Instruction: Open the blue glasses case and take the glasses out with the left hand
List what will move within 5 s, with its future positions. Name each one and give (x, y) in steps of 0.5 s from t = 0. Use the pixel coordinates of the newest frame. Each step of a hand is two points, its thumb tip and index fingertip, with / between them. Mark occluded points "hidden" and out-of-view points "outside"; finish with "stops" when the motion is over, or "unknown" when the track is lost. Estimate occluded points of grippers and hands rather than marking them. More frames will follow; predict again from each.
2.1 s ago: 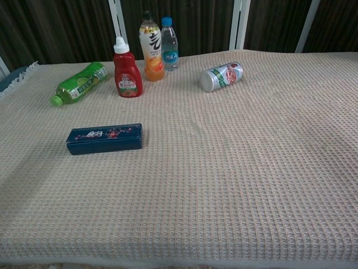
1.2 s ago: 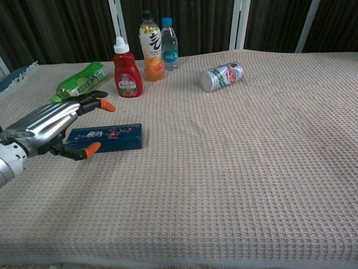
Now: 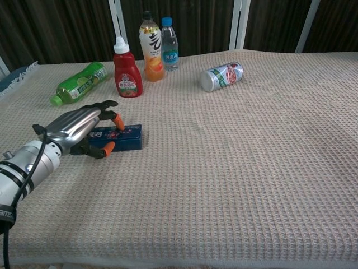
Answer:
blue glasses case: (105, 140) (105, 140) (102, 139) (95, 138) (91, 137) (91, 138) (89, 139) (76, 150) (63, 170) (71, 185) (93, 194)
wire-framed glasses: hidden hidden hidden hidden hidden hidden hidden hidden hidden (89, 174) (102, 174)
left robot hand: (114, 143)/(123, 129) (114, 141)/(123, 129) (110, 132)/(117, 126) (106, 120)/(112, 113) (91, 115)/(100, 107) (61, 121)/(74, 124) (42, 135)/(57, 142) (31, 150)/(46, 161) (42, 182)/(58, 193) (74, 190)/(95, 195) (104, 182)/(128, 185)

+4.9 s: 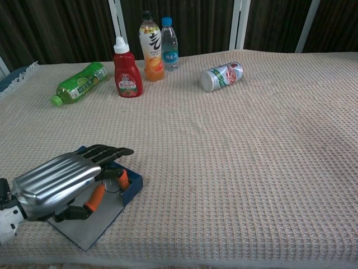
blue glasses case: (92, 196) (100, 188) (100, 188) (100, 188) (100, 188) (99, 189) (99, 189) (98, 188) (99, 183) (100, 171) (100, 161)
wire-framed glasses: (102, 175) (101, 170) (101, 170) (101, 170) (101, 170) (101, 170) (101, 170) (102, 170) (103, 165) (102, 154) (100, 145)
left robot hand: (102, 186)/(126, 189) (111, 166)/(133, 168) (115, 154)/(128, 143) (102, 155)/(116, 140) (101, 158)/(112, 145) (105, 159)/(114, 151) (106, 159)/(114, 152) (107, 158)/(114, 152) (108, 154)/(114, 147) (106, 143)/(113, 136) (104, 133)/(110, 126)

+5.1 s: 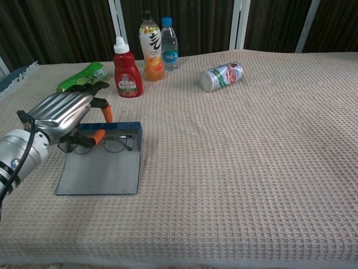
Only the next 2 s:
blue glasses case: (100, 159) (95, 149) (90, 139) (83, 130) (83, 139)
wire-framed glasses: (100, 143) (92, 150) (88, 173) stops
left robot hand: (103, 131)/(110, 124) (97, 122)/(103, 114) (91, 113)/(96, 106) (81, 108)/(88, 95) (78, 123)/(87, 100)

